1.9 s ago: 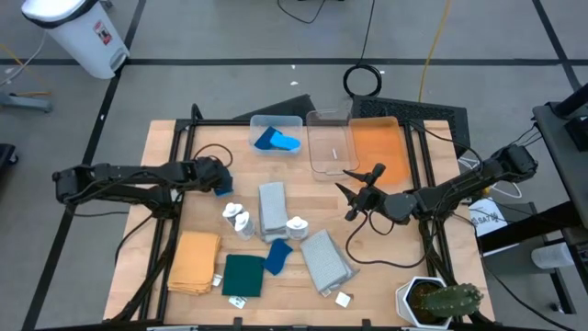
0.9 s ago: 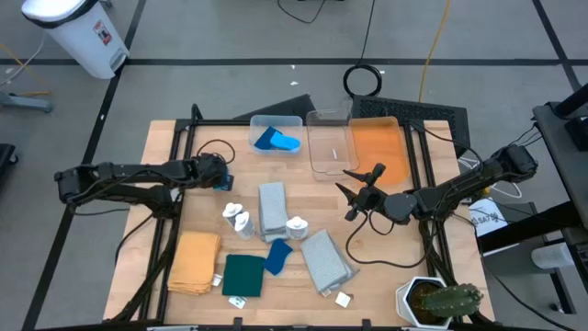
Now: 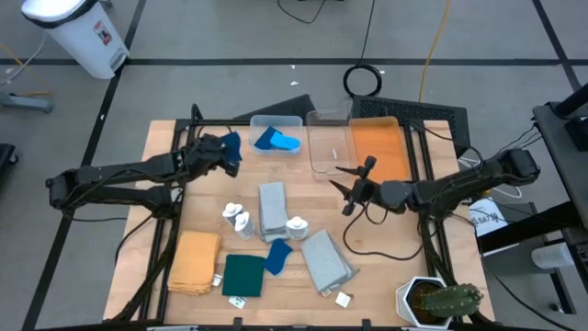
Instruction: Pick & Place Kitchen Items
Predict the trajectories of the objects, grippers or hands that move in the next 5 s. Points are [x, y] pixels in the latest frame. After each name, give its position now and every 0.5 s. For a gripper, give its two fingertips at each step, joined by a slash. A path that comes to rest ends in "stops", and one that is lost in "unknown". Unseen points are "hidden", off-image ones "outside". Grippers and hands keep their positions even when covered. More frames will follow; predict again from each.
blue sponge: [230, 147] [243, 135] [254, 126] [263, 129] [266, 131] [265, 133] stops
robot's left gripper: [231, 147]/[231, 147] [242, 136]/[242, 136] [259, 125]/[259, 125] [268, 127]/[268, 127] [265, 132]/[266, 132] [262, 134]/[262, 134] [258, 131]/[263, 134] [257, 123]/[266, 130] [277, 164]/[278, 177] [280, 236]/[277, 252] [280, 255]/[280, 270]
robot's right gripper: [331, 178]/[335, 168] [325, 165]/[328, 155] [328, 155]/[331, 144] [328, 156]/[331, 146] [328, 157]/[331, 146] [328, 156]/[331, 145] [328, 156]/[331, 145] [328, 156]/[331, 145] [327, 163]/[330, 152] [323, 184]/[325, 173] [323, 190]/[325, 178]

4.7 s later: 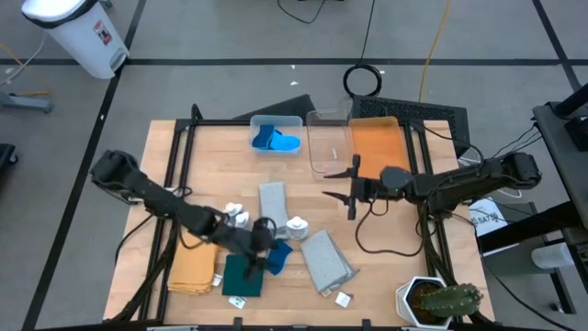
blue sponge: [277, 257] [277, 257] [277, 257] [279, 257] [279, 257] [279, 257] [279, 257] [276, 231] [279, 164] [277, 135] [278, 127]
robot's left gripper: [282, 251]/[280, 267] [273, 251]/[275, 265] [270, 245]/[275, 258] [272, 250]/[277, 262] [272, 255]/[274, 258] [273, 258]/[273, 258] [276, 256]/[276, 256] [273, 226]/[273, 226] [275, 162]/[275, 162] [270, 129]/[271, 130] [276, 124]/[276, 124]

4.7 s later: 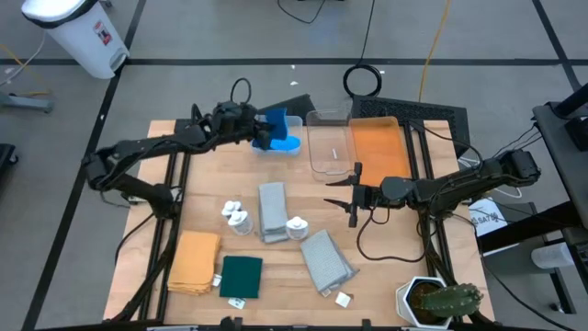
blue sponge: [277, 124] [278, 128] [280, 133] stops
folded gray cloth: [273, 211] [273, 211] [273, 211] [273, 211] [273, 211] [273, 211] [273, 212] [273, 213] [272, 213] [272, 202] [278, 189]
robot's left gripper: [273, 125]/[273, 125] [276, 127]/[276, 127] [279, 137]/[279, 137] [276, 136]/[281, 138] [273, 128]/[281, 134] [270, 169]/[275, 178] [266, 182]/[271, 190] [263, 187]/[267, 196] [263, 190]/[263, 191] [264, 177]/[264, 178] [271, 168]/[271, 169]
robot's right gripper: [325, 197]/[326, 186] [325, 196]/[326, 185] [325, 195]/[326, 183] [325, 195]/[326, 183] [325, 195]/[326, 184] [325, 195]/[326, 184] [325, 195]/[326, 184] [325, 195]/[326, 184] [325, 195]/[326, 184] [325, 195]/[326, 184] [316, 177]/[318, 166]

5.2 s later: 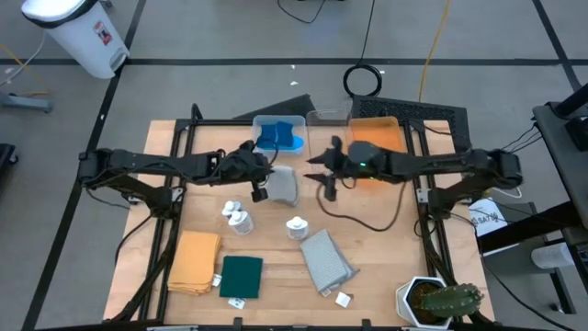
folded gray cloth: [282, 186] [284, 186] [294, 174] [305, 162] [315, 151] [325, 118] [323, 127] [325, 139] [329, 149] [331, 154] [327, 142]
robot's right gripper: [305, 174]/[306, 163] [282, 177]/[284, 159] [282, 173]/[283, 165] [289, 164]/[289, 164] [318, 131]/[318, 131] [330, 96]/[330, 96] [322, 113]/[322, 113] [324, 127]/[324, 127] [328, 133]/[328, 133] [329, 148]/[329, 148] [326, 125]/[326, 125]

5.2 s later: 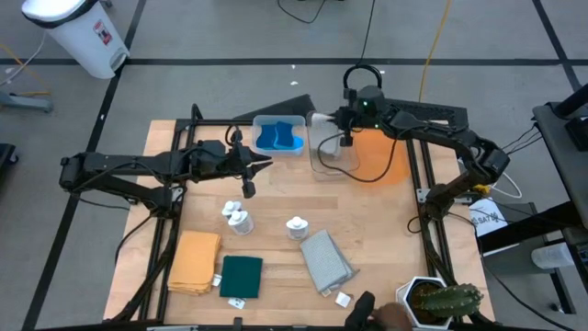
folded gray cloth: [324, 136] [331, 119] [330, 128] [329, 138] [328, 147] [329, 139] [330, 141] [331, 145] [331, 151] stops
robot's right gripper: [327, 115]/[327, 115] [334, 106]/[334, 106] [330, 126]/[330, 126] [331, 138]/[331, 138] [332, 128]/[332, 128] [331, 119]/[331, 119] [331, 138]/[331, 138] [331, 153]/[331, 153] [329, 165]/[329, 154] [329, 167]/[328, 154] [328, 206]/[322, 193]

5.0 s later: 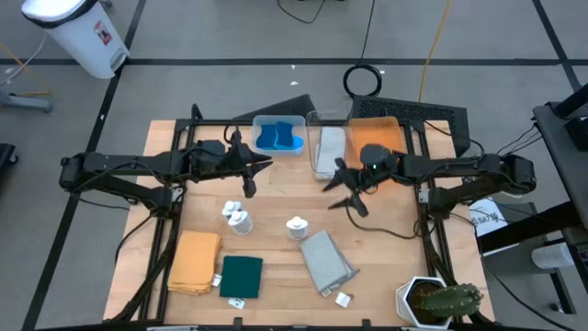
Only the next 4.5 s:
gray cloth with white tag: [327, 262] [327, 262] [327, 262] [329, 266] [332, 269] [333, 271] [333, 271] [333, 271] [336, 268] [330, 245]
robot's left gripper: [272, 158]/[273, 162] [249, 173]/[249, 176] [233, 188]/[233, 191] stops
robot's right gripper: [328, 206]/[322, 193] [337, 234]/[329, 221] [327, 240]/[322, 228] [317, 241]/[314, 229] [324, 248]/[320, 238] [330, 247]/[327, 236] [326, 247]/[322, 236] [329, 249]/[327, 243] [328, 243]/[328, 243] [330, 226]/[330, 226]

